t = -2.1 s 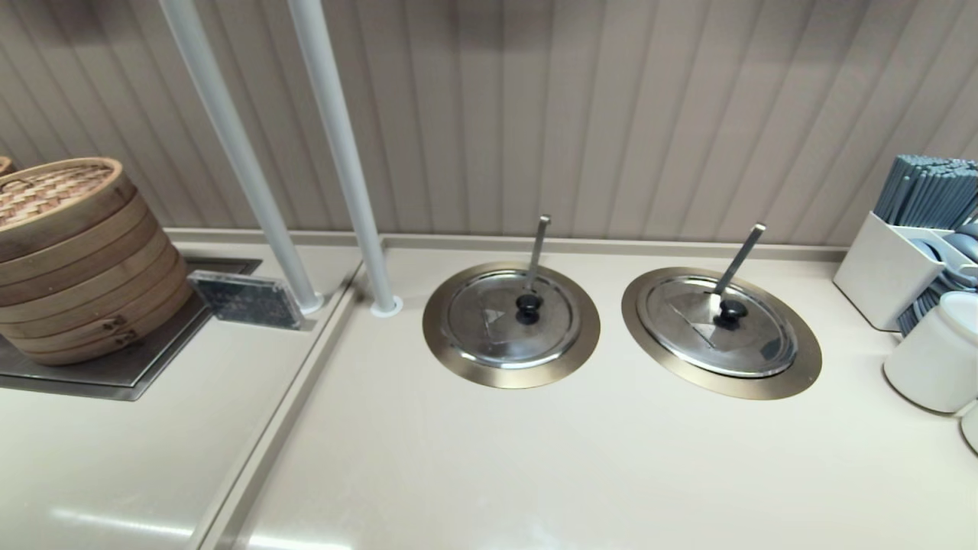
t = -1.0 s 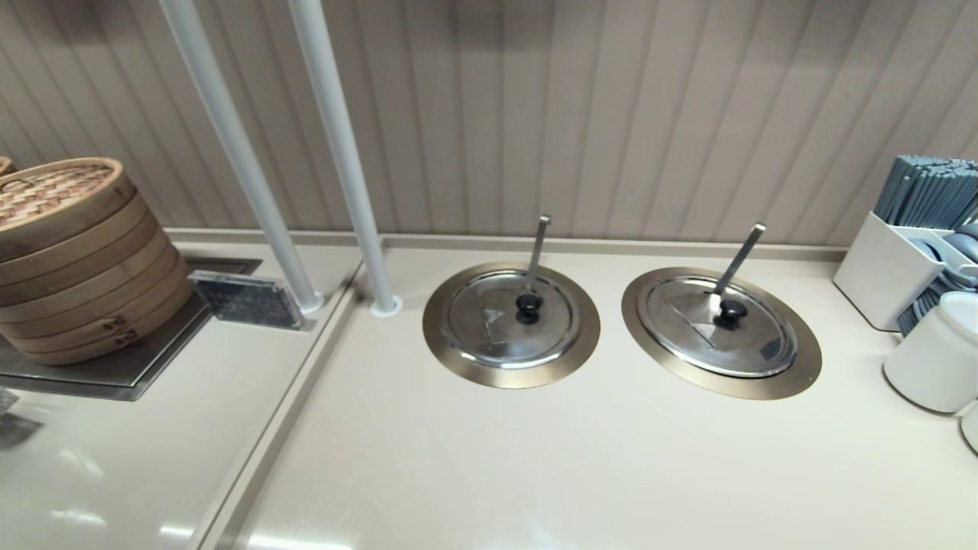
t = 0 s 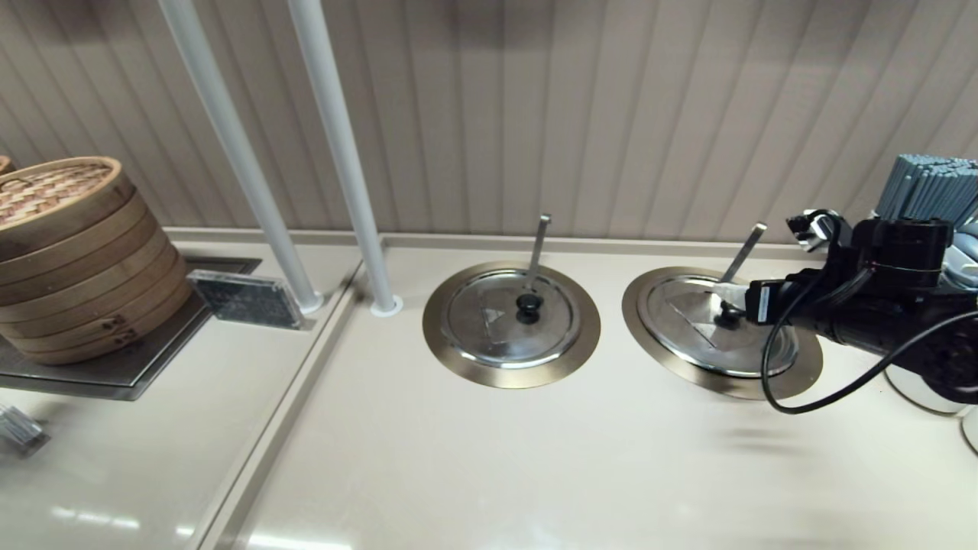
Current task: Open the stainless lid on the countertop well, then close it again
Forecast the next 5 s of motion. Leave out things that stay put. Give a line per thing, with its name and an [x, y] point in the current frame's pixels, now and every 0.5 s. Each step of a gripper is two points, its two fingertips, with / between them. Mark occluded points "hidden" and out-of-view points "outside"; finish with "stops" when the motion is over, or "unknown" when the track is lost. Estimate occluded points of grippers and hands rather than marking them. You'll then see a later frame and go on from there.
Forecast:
hinged stainless lid with black knob: [717, 316] [717, 316] [717, 316] [717, 316] [717, 316] [717, 316] [717, 315] [716, 310] [704, 311] [692, 311] [683, 314]
robot's right gripper: [720, 290]/[762, 288] [719, 291]/[762, 288] [717, 308]/[757, 306] [710, 316]/[748, 314] [709, 314]/[747, 312] [707, 306]/[744, 307] [704, 304]/[742, 305] [699, 295]/[736, 297] [682, 293]/[720, 292] [656, 299]/[694, 297] [639, 289]/[680, 285]

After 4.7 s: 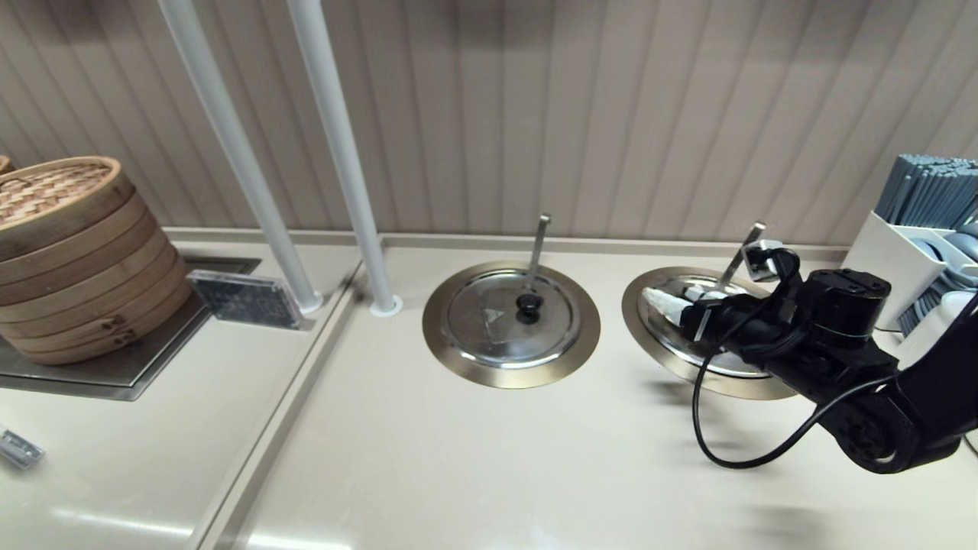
long-handled steel ladle: [732, 272] [732, 272] [732, 272] [732, 272] [731, 273] [729, 274] [729, 272] [730, 270] [737, 265] [743, 261] [746, 258]
robot's right gripper: [648, 296]/[686, 294] [653, 276]/[695, 274] [726, 246]/[774, 256] [718, 279]/[762, 288] [712, 267]/[753, 276] [703, 264]/[742, 272] [714, 263]/[730, 266] [726, 256]/[728, 256] [722, 263]/[723, 263] [734, 227]/[736, 227] [736, 224]/[739, 224]

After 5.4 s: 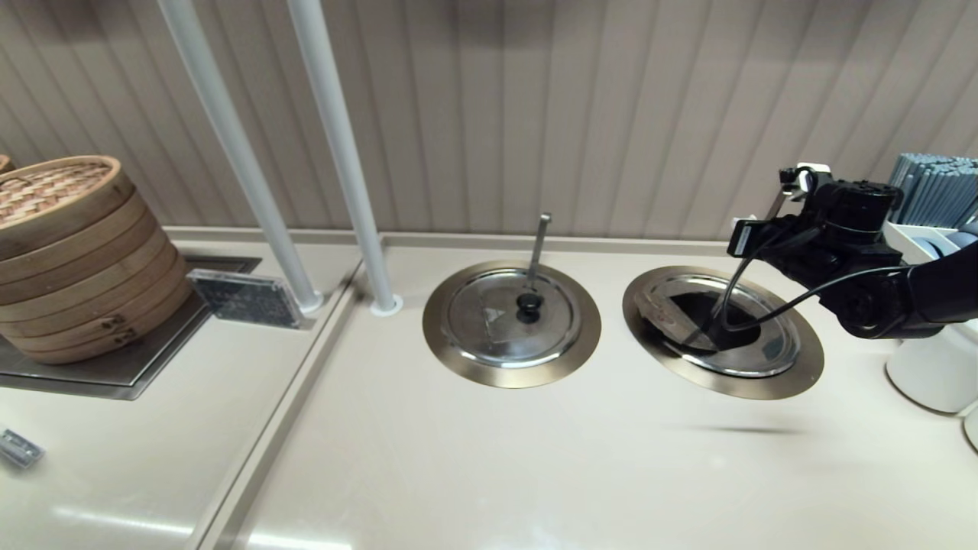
long-handled steel ladle: [749, 255] [748, 255] [747, 254] [747, 255] [762, 263] [763, 257] [766, 264] [749, 258] [762, 264] [759, 268] [755, 271]
robot's right gripper: [740, 223]/[743, 223] [749, 247]/[751, 247] [755, 223]/[757, 223] [736, 226]/[738, 227] [752, 241]/[754, 241] [741, 227]/[742, 227] [762, 240]/[764, 240] [738, 232]/[740, 233] [755, 240]/[757, 240] [754, 240]/[755, 240] [746, 251]/[747, 251]

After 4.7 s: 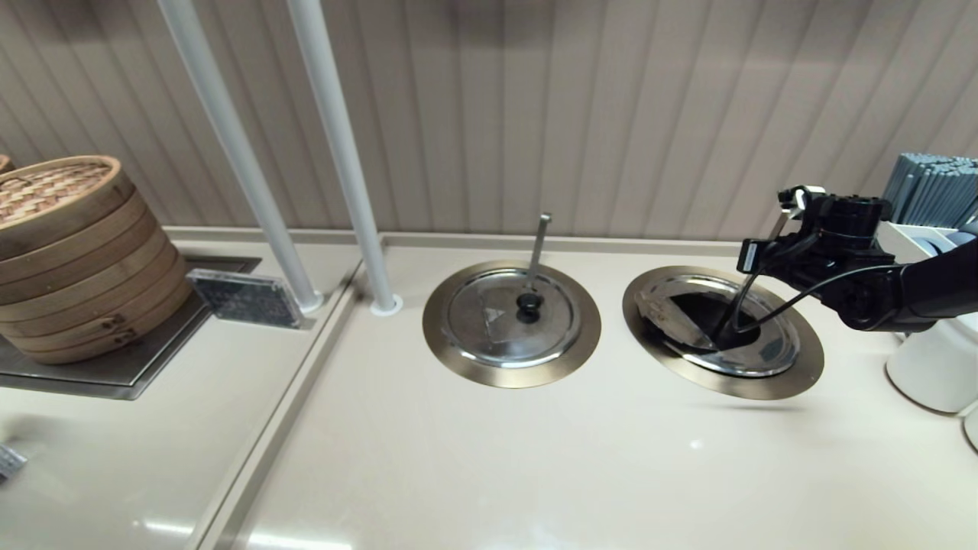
long-handled steel ladle: [755, 269] [755, 272] [753, 274] [742, 278] [731, 282] [732, 289] [730, 288] [724, 280] [716, 276] stops
robot's right gripper: [749, 247]/[751, 247] [750, 251]/[752, 252] [738, 241]/[770, 246] [712, 250]/[759, 257] [699, 255]/[750, 263] [705, 275]/[763, 284] [694, 279]/[754, 288] [694, 253]/[751, 261] [674, 254]/[728, 258] [670, 259]/[723, 263] [679, 265]/[733, 270]

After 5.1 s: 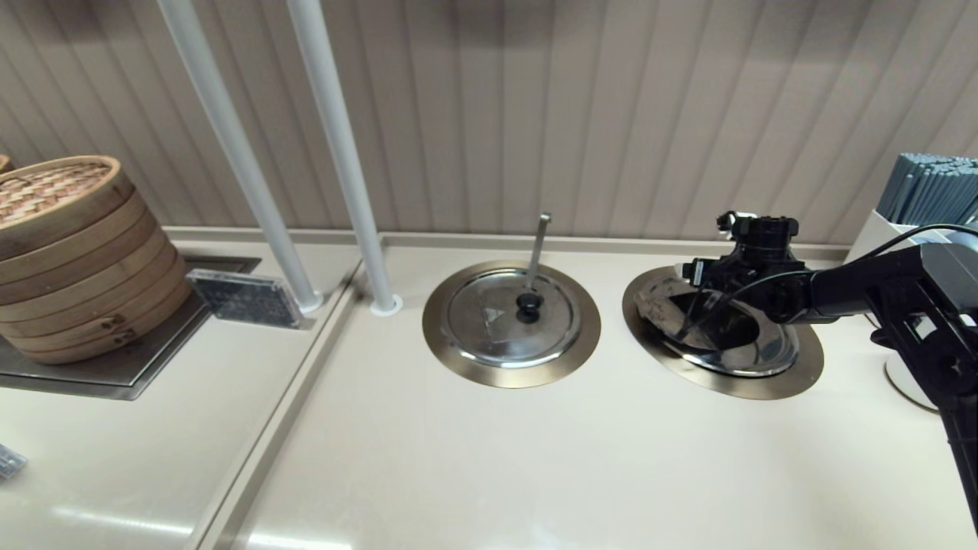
hinged stainless lid with black knob: [677, 318] [677, 318] [677, 318] [677, 318] [677, 318] [677, 318] [677, 318] [679, 316] [690, 311] [706, 310] [717, 316]
long-handled steel ladle: [714, 280] [722, 287] [735, 281] stops
robot's right gripper: [679, 266]/[734, 271] [687, 282]/[744, 288] [706, 277]/[766, 287] [718, 257]/[788, 262] [744, 385]/[817, 332] [715, 378]/[783, 331] [669, 361]/[733, 323] [661, 350]/[724, 316] [677, 324]/[745, 297] [728, 291]/[803, 267] [730, 262]/[814, 245]

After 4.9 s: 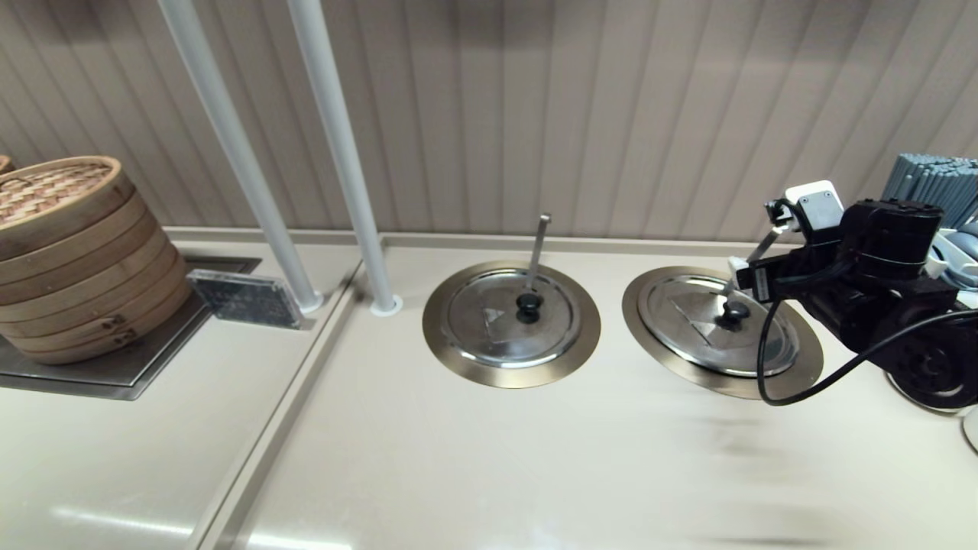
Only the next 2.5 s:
robot's right gripper: [734, 261]/[817, 243] [753, 265]/[808, 258] outside outside outside outside

